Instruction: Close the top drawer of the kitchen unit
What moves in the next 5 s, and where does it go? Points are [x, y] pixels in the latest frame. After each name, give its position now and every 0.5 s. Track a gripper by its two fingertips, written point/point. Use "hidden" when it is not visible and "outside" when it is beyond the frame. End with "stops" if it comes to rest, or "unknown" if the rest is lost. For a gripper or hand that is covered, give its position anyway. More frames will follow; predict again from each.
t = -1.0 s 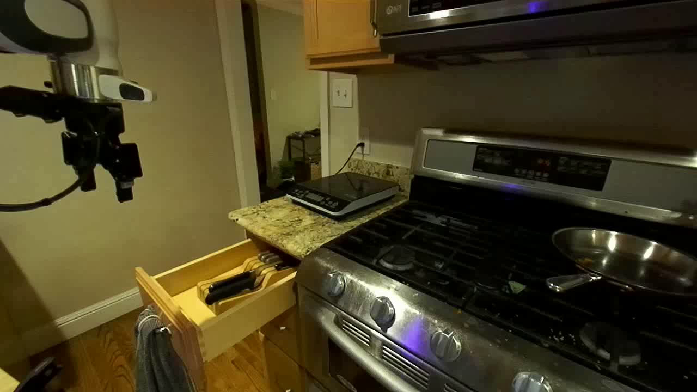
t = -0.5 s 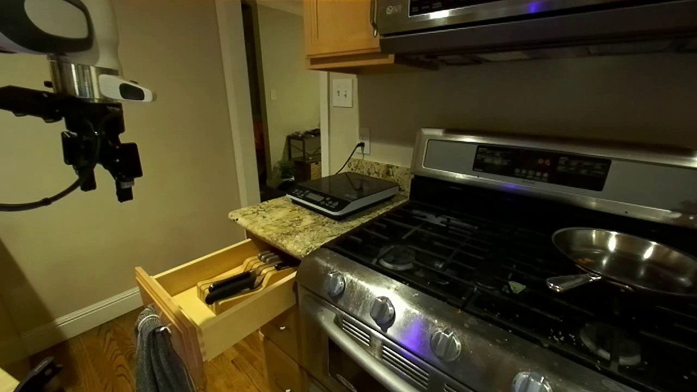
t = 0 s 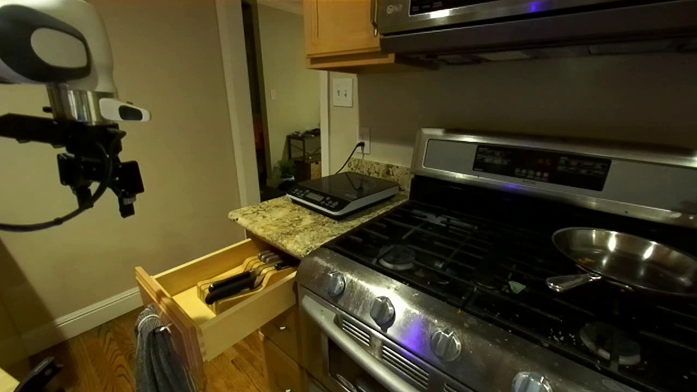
wooden drawer: [217, 299] [217, 299] [217, 299] [217, 299] [217, 299] [217, 299] [224, 296] [246, 285] [265, 277] [269, 273] [268, 272]
gray towel: [159, 356] [159, 356] [159, 356] [159, 356] [159, 356] [159, 356] [171, 355] [206, 348] [242, 339] [253, 335] [257, 333]
robot gripper: [86, 207]/[127, 216] [76, 239]/[126, 238] [77, 247]/[129, 242] [81, 272]/[124, 264] [98, 288]/[130, 278] [127, 290]/[146, 278] [150, 290]/[165, 277] [187, 278]/[197, 265] [219, 262]/[227, 252] [203, 265]/[215, 256] [172, 275]/[189, 268]

